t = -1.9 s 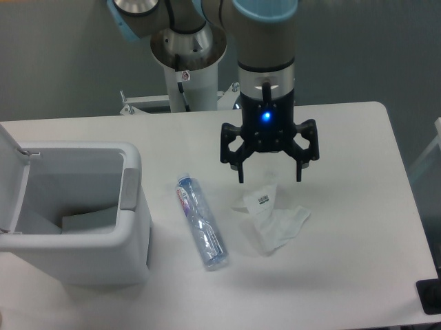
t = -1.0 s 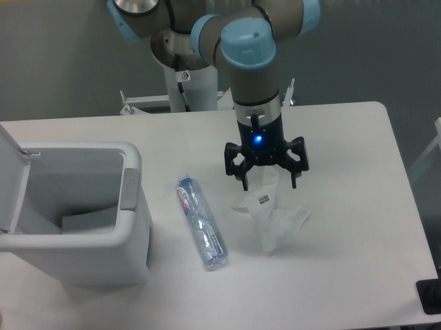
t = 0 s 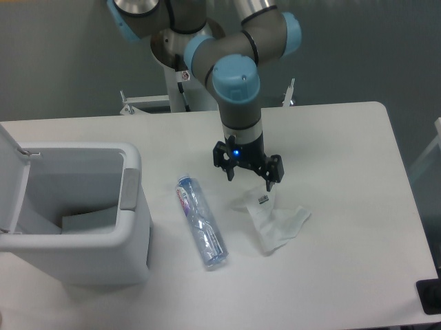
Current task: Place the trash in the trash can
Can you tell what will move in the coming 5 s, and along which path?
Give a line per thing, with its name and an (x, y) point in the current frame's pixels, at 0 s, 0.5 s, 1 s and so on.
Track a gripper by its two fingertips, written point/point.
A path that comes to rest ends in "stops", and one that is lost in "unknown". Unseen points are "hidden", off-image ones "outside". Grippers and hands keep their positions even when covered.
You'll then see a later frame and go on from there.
white plastic wrapper: (272, 217) (273, 218) (274, 220) (263, 215) (211, 191) (159, 167) (107, 150) (66, 166) (66, 194) (65, 201) (73, 208)
gripper: (267, 187)/(232, 177) (274, 202)/(241, 190) (261, 200)/(261, 200) (272, 197)/(272, 197) (283, 162)/(283, 162) (216, 136)/(216, 136) (127, 103)/(127, 103) (86, 134)/(86, 134) (93, 165)/(93, 165) (82, 187)/(82, 187) (88, 197)/(62, 163)

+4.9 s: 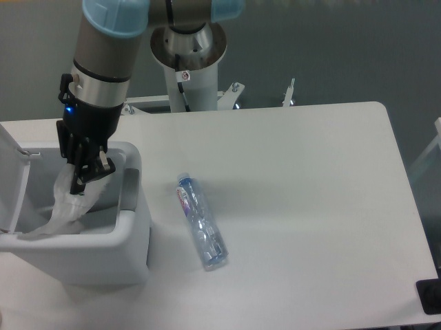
white plastic wrapper: (69, 204) (87, 223) stops
clear plastic bottle: (202, 222) (202, 222) (202, 222) (202, 222) (202, 222) (202, 221) (202, 220) (202, 219) (206, 215) (217, 204) (227, 194)
gripper: (86, 199)/(64, 170) (96, 187)/(62, 156) (214, 179)/(161, 169) (255, 215)/(214, 218) (252, 240)/(215, 244) (243, 249)/(206, 253) (239, 249)/(203, 253) (236, 249)/(202, 253) (228, 251)/(205, 253) (234, 250)/(208, 253) (307, 230)/(266, 239)

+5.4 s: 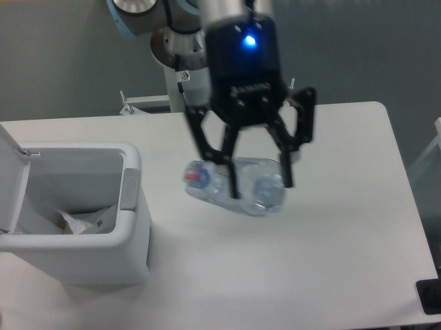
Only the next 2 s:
clear plastic bottle: (236, 186) (128, 189) (77, 203) (74, 216) (78, 223)
gripper: (291, 175)/(242, 185) (142, 189)/(87, 189) (96, 221)/(48, 218) (86, 225)/(29, 220) (153, 215)/(86, 215)

